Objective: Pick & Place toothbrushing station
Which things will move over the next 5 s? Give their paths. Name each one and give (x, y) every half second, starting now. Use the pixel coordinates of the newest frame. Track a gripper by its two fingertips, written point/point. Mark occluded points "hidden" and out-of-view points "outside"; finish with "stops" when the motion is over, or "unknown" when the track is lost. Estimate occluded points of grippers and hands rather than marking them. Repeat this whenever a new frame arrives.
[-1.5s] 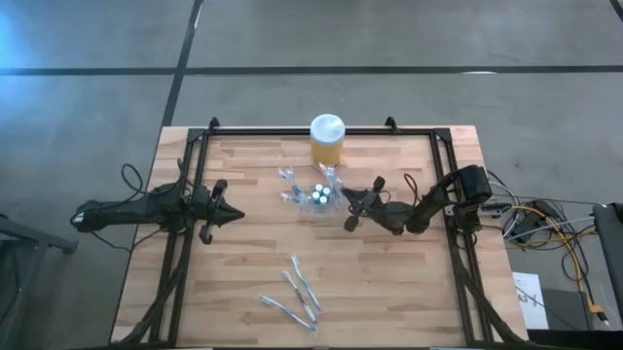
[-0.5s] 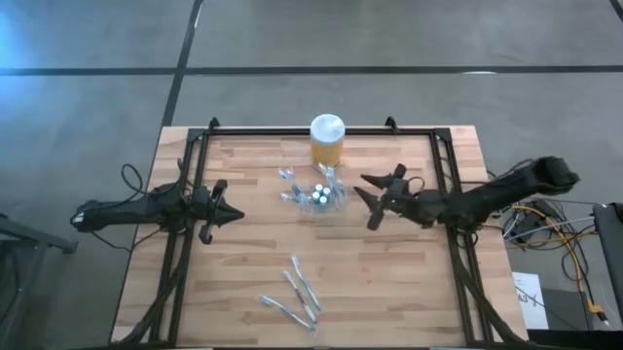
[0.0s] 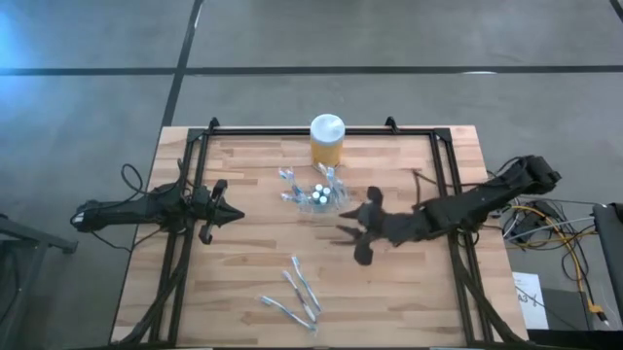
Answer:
blue and white toothbrush: (306, 283) (306, 283) (306, 283) (306, 283) (311, 280) (319, 271) (337, 254) (357, 235) (383, 216) (391, 212) (382, 210)
robot's right gripper: (337, 226)/(339, 217) (307, 263)/(309, 254) (297, 279)/(302, 265) (298, 278)/(305, 266) (311, 273)/(317, 263) (314, 269)/(315, 266) (311, 265)/(311, 264) (341, 241)/(341, 240) (385, 214)/(385, 214) (393, 210)/(393, 209) (394, 203)/(394, 203)

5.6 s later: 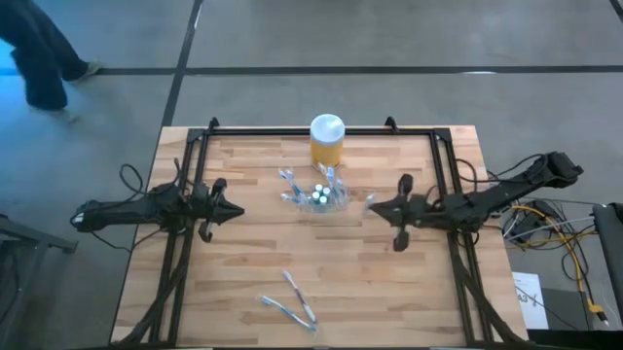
blue and white toothbrush: (367, 206) (318, 209) (281, 205) (271, 202) (271, 202) (271, 202) (270, 201) (255, 199) (238, 195) (220, 192) (222, 196)
robot's left gripper: (244, 212)/(244, 213) (241, 210)/(235, 224) (249, 204)/(242, 224) (261, 192)/(258, 211) (274, 188)/(272, 208) (279, 186)/(278, 206) (277, 192)/(276, 201) (275, 197)/(275, 198) (244, 193)/(243, 195) (222, 192)/(222, 193) (230, 198)/(230, 199)
robot's right gripper: (369, 207)/(369, 206) (318, 209)/(318, 209) (279, 202)/(279, 202) (271, 201)/(271, 201) (271, 201)/(271, 201) (271, 201)/(271, 201) (271, 201)/(271, 201) (271, 203)/(271, 203) (299, 217)/(299, 214) (357, 212)/(357, 212) (371, 215)/(371, 215)

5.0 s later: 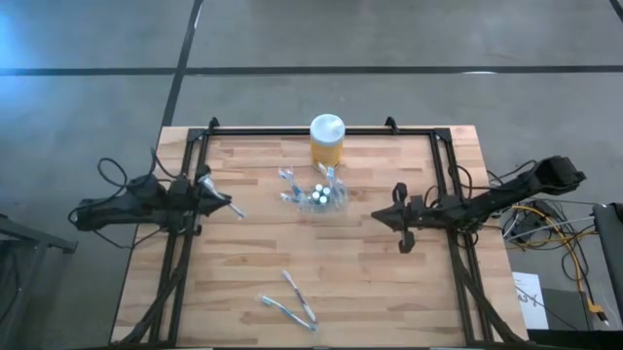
blue and white toothbrush: (222, 196) (223, 197) (223, 197) (234, 204) (265, 207) (294, 195) (305, 194) stops
robot's left gripper: (230, 198)/(230, 199) (232, 200)/(231, 202) (232, 200)/(231, 201) (241, 207)/(241, 208) (275, 215)/(274, 216) (301, 195)/(301, 197) (311, 187)/(312, 188) (312, 192)/(313, 193) (312, 193)/(313, 194) (309, 190)/(313, 198) (291, 202)/(292, 214)
robot's right gripper: (371, 215)/(371, 215) (381, 209)/(381, 209) (392, 201)/(392, 201) stops

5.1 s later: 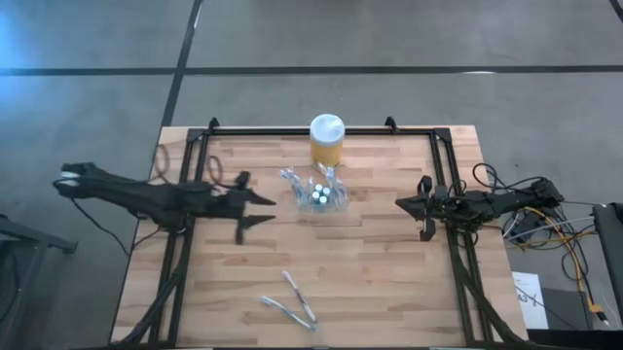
pink and white toothbrush: (300, 296) (300, 296) (300, 296) (300, 296) (300, 296) (300, 296) (300, 296) (300, 296) (302, 293) (307, 288) (303, 280)
robot's left gripper: (278, 201)/(278, 214) (238, 203)/(238, 204) (236, 213)/(236, 214) stops
robot's right gripper: (395, 202)/(395, 202) (395, 203)/(395, 202) (393, 199)/(393, 199) (379, 210)/(379, 210) (341, 245)/(341, 245) (306, 279)/(308, 276) (292, 291)/(302, 277) (295, 292)/(304, 279) (300, 291)/(306, 281) (303, 286)/(303, 286) (294, 276)/(294, 276)

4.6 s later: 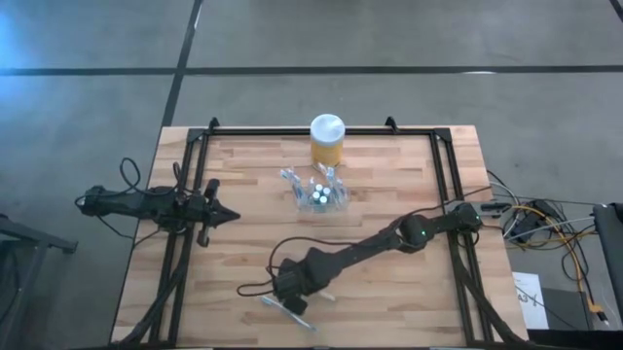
pink and white toothbrush: (308, 287) (302, 278) (325, 260) (365, 239) (393, 226) (403, 221) (405, 219) (406, 211) (396, 205) (357, 197) (335, 190)
robot's right gripper: (302, 286)/(302, 285) (294, 274)/(294, 273) (319, 256)/(319, 256) (362, 236)/(362, 235) (389, 223)/(389, 223) (403, 218)/(403, 218) (403, 219)/(403, 219) (402, 212)/(402, 212) (403, 205)/(403, 205) (365, 192)/(365, 192) (336, 186)/(336, 186)

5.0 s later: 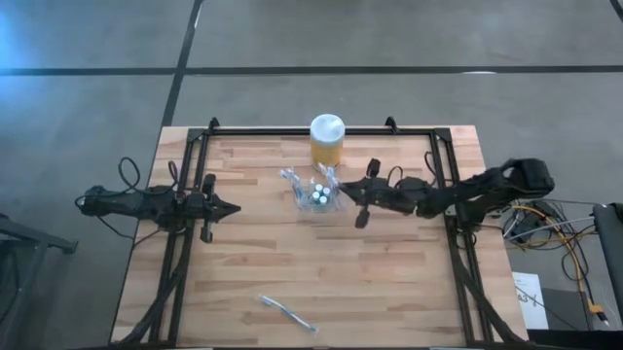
robot's right gripper: (336, 186)/(336, 186) (339, 179)/(339, 179) (338, 184)/(338, 183) (341, 191)/(341, 191) (339, 195)/(339, 194) (342, 196)/(345, 187) (370, 204)/(371, 195) (401, 198)/(401, 198) (401, 203)/(401, 203) (403, 199)/(403, 198) (371, 200)/(371, 200)

